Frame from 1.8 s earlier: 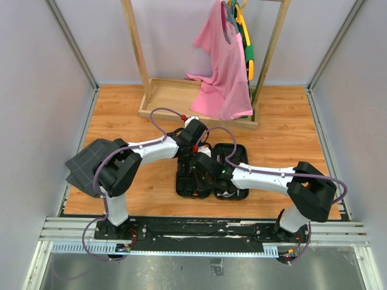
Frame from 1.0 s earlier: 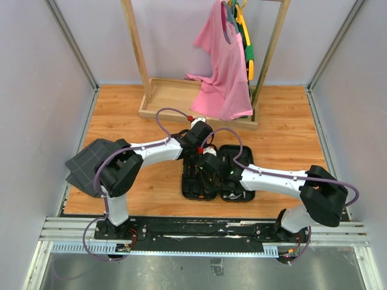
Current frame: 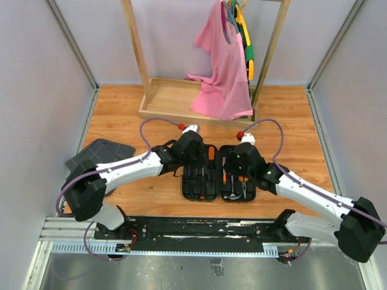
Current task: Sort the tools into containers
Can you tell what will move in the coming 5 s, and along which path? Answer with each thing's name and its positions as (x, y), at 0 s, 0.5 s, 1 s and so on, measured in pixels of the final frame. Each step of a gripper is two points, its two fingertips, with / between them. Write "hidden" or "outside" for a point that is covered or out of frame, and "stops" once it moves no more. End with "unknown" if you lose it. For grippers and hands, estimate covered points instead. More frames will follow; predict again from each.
robot's left gripper: (201, 162)/(205, 162) (199, 187)/(204, 187) stops
robot's right gripper: (224, 166)/(231, 166) (231, 165)/(239, 166) (231, 166)/(239, 166) (227, 167)/(236, 167) (217, 158)/(225, 158) (206, 157)/(210, 157) (203, 156)/(205, 156) (203, 155)/(204, 155) (203, 155)/(204, 155) (204, 157)/(204, 157) (201, 158)/(201, 158)

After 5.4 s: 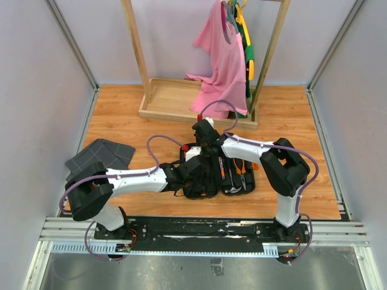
black tool case: (216, 169) (216, 172) (216, 172) (216, 172) (216, 172) (216, 172) (212, 171) (208, 171) (204, 170) (204, 168) (208, 167)
robot's left gripper: (199, 185)/(203, 185) (195, 179)/(200, 179) (182, 160)/(189, 160) (176, 173)/(182, 172) (178, 170)/(184, 169) (181, 172)/(185, 171) (182, 169)/(185, 168) (173, 169)/(176, 168) (170, 169)/(173, 168) (171, 161)/(174, 160) (178, 153)/(181, 152)
robot's right gripper: (199, 155)/(200, 155) (202, 147)/(209, 146) (237, 157)/(252, 154) (247, 167)/(263, 166) (249, 168)/(264, 169) (247, 168)/(259, 171) (248, 170)/(260, 174) (247, 170)/(258, 175) (244, 168)/(250, 172) (242, 168)/(247, 172) (243, 169)/(246, 171)

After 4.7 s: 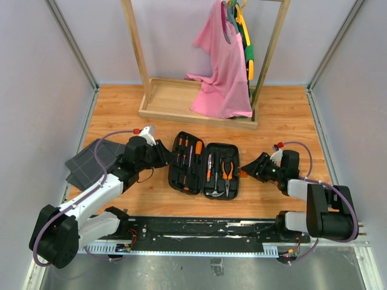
black tool case: (204, 167) (212, 166) (217, 166) (219, 167) stops
robot's left gripper: (174, 157)/(177, 156) (187, 149)/(190, 149) (205, 151)/(206, 151) (216, 153)/(216, 153) (222, 159)/(223, 159) (225, 156)/(227, 156) (225, 165)/(226, 165) stops
robot's right gripper: (242, 168)/(246, 172) (243, 170)/(245, 172) (242, 169)/(245, 171) (245, 169)/(248, 171) (250, 168)/(256, 172) (248, 169)/(258, 175) (245, 168)/(254, 176) (241, 166)/(249, 175) (239, 166)/(245, 173) (242, 164)/(246, 168) (240, 165)/(243, 169)

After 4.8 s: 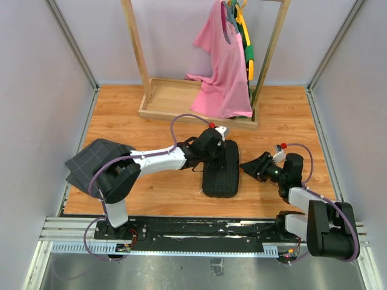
robot's left gripper: (225, 164)/(226, 165) (226, 164)/(227, 164) (227, 164)/(228, 164) (227, 164)/(228, 164) (229, 165)/(230, 165) stops
robot's right gripper: (240, 165)/(244, 170) (240, 165)/(242, 169) (241, 168)/(243, 170) (247, 167)/(248, 168) (250, 168)/(251, 169) (249, 168)/(250, 169) (245, 167)/(247, 167) (238, 165)/(239, 165) (238, 164)/(241, 164) (251, 170)/(256, 172) (249, 173)/(253, 175)

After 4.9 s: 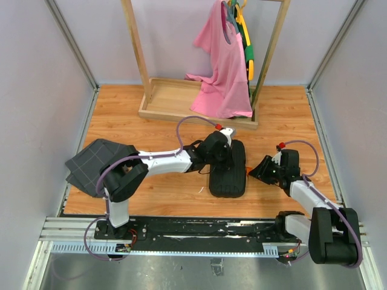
black tool case: (227, 169) (227, 169) (226, 168) (221, 167) (216, 166) (216, 166) (217, 166) (218, 165) stops
robot's left gripper: (232, 165)/(233, 166) (230, 166)/(231, 166) (228, 166)/(229, 166) (220, 163)/(221, 163) (219, 163)/(220, 163) (219, 162)/(220, 162) (220, 162)/(221, 162) (220, 161)/(222, 162) stops
robot's right gripper: (250, 173)/(253, 175) (249, 171)/(253, 173) (249, 168)/(251, 170) (240, 171)/(243, 172) (240, 173)/(242, 174) (240, 171)/(242, 172) (238, 171)/(241, 173) (237, 168)/(240, 169) (239, 168)/(241, 169) (243, 167)/(245, 167) (242, 166)/(244, 167)

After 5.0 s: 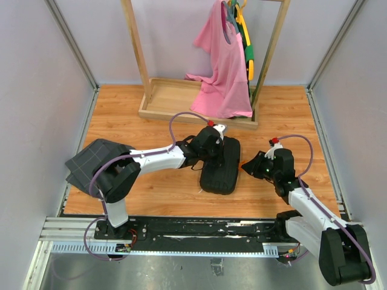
robot's left gripper: (223, 162)/(224, 162) (224, 162)/(225, 162) (225, 162)/(226, 162) (226, 162)/(227, 162) (226, 162)/(227, 162) (226, 162)/(227, 162) (226, 162)/(227, 162) (226, 162)/(228, 162) (222, 161)/(224, 161) (195, 138)/(205, 140) (153, 145)/(174, 143)
robot's right gripper: (242, 166)/(244, 166) (240, 164)/(243, 164) (238, 162)/(241, 163) (234, 160)/(238, 160) (246, 160)/(249, 162) (247, 167)/(249, 168) (243, 166)/(245, 167) (239, 167)/(240, 167) (245, 161)/(255, 163) (262, 147)/(283, 149) (266, 154)/(288, 156)

